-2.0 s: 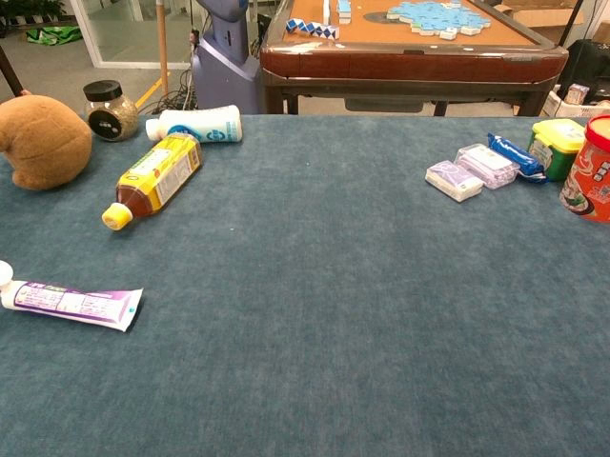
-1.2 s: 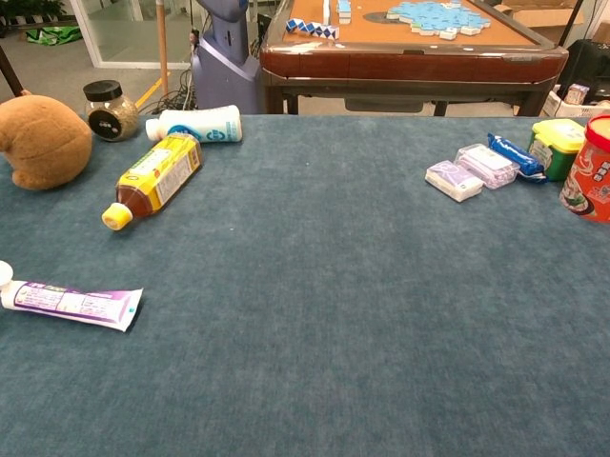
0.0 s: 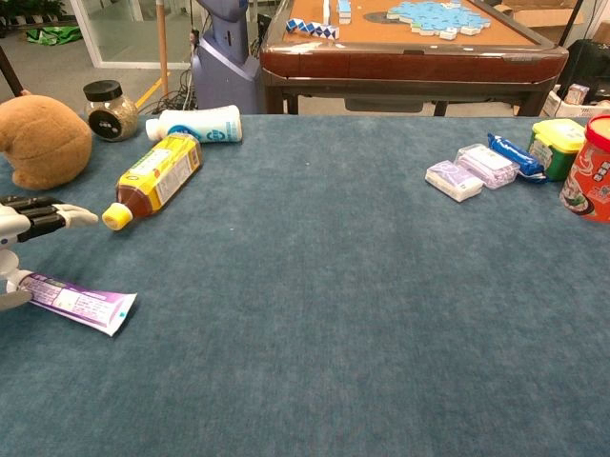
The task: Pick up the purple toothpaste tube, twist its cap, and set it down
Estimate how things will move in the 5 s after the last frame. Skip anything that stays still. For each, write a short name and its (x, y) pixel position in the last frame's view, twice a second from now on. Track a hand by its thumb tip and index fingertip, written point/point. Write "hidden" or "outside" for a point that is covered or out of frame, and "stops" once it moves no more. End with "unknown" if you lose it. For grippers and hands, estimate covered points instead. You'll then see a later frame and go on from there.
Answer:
purple toothpaste tube: (70, 300) (57, 285) (56, 283) (56, 283) (54, 279) (50, 269) (50, 269) (50, 269) (50, 269) (42, 289) (43, 292)
left robot hand: (30, 295)/(97, 220) (19, 249)/(78, 175) (49, 278)/(91, 227) (82, 294)/(96, 273) (63, 311)/(74, 293) (9, 314)/(20, 290) outside (43, 203)/(36, 197) (94, 203)/(85, 198) (111, 229)/(104, 224) (82, 245)/(108, 187)

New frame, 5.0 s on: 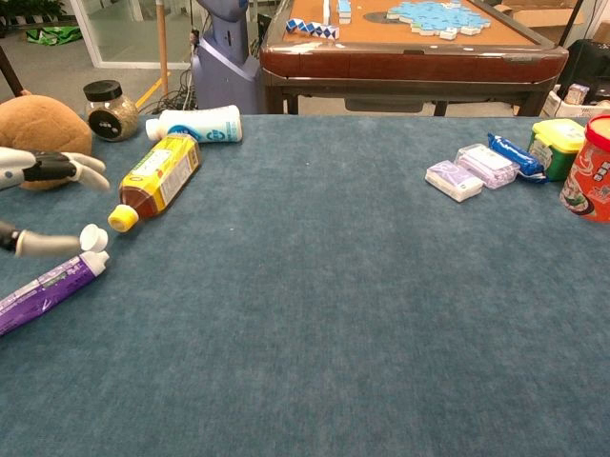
purple toothpaste tube: (43, 292) (43, 292) (43, 292) (33, 285) (26, 279) (25, 278) (25, 278) (25, 278) (27, 277) (39, 261) (76, 212)
left robot hand: (82, 245)/(108, 187) (45, 308)/(112, 203) (33, 313)/(97, 214) (16, 300)/(78, 207) (8, 289)/(68, 199) (25, 288)/(60, 229) (32, 291)/(56, 256) (26, 291)/(53, 262) (28, 287)/(48, 263) (41, 270)/(55, 245) (74, 222)/(84, 193)

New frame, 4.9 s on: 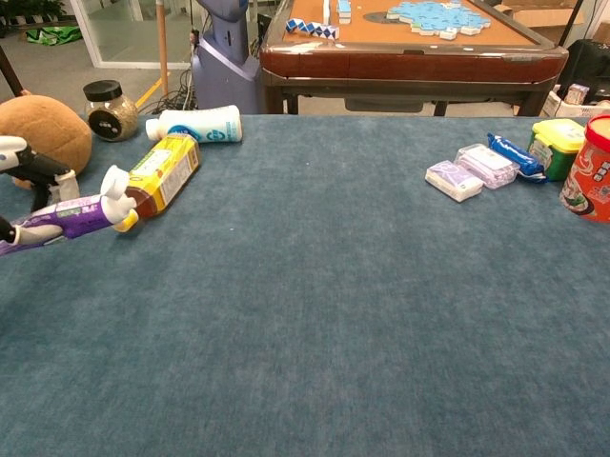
purple toothpaste tube: (62, 221) (130, 177) (175, 170) (194, 165) (187, 163) (181, 153) (176, 137) (195, 113) (198, 101) (201, 92) (199, 95)
left robot hand: (61, 230)/(71, 202) (124, 187)/(136, 155) (167, 181)/(181, 148) (187, 176)/(199, 142) (180, 174)/(191, 140) (171, 168)/(180, 134) (162, 153)/(172, 119) (187, 133)/(193, 92) (192, 121)/(196, 78) (196, 111)/(198, 69) (194, 115)/(195, 72)
right robot hand: outside (534, 124)/(496, 0) (404, 157)/(336, 33) (323, 189)/(247, 73) (314, 206)/(249, 102) (317, 219)/(263, 126) (308, 174)/(247, 37) (219, 92)/(195, 0) (178, 93)/(175, 0) (147, 85)/(160, 0) (137, 80)/(154, 0)

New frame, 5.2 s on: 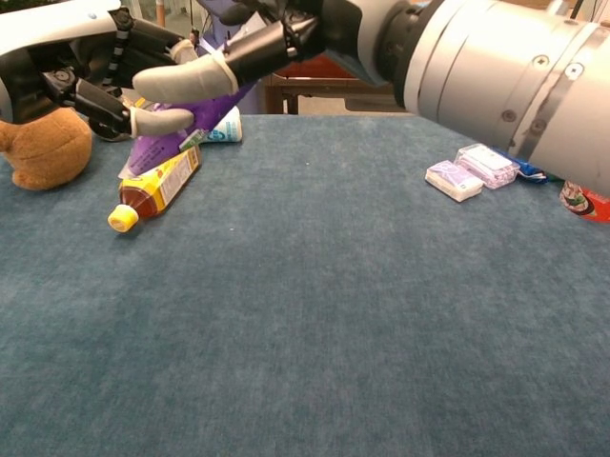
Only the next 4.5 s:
purple toothpaste tube: (197, 98) (202, 93) (201, 92) (201, 94) (198, 98) (182, 149) (157, 220) (139, 259) stops
left robot hand: (193, 118)/(193, 74) (193, 116)/(195, 70) (195, 112)/(193, 67) (196, 111)/(193, 67) (191, 116)/(190, 71) (172, 164)/(178, 124) (152, 226)/(172, 195) (128, 251)/(167, 213) (94, 207)/(139, 163) outside
right robot hand: (134, 83)/(152, 0) (121, 65)/(148, 0) (97, 44)/(136, 0) (85, 42)/(129, 0) (99, 38)/(141, 0) (209, 23)/(224, 0) (332, 46)/(322, 0) (409, 65)/(394, 0) (480, 88)/(462, 0) outside

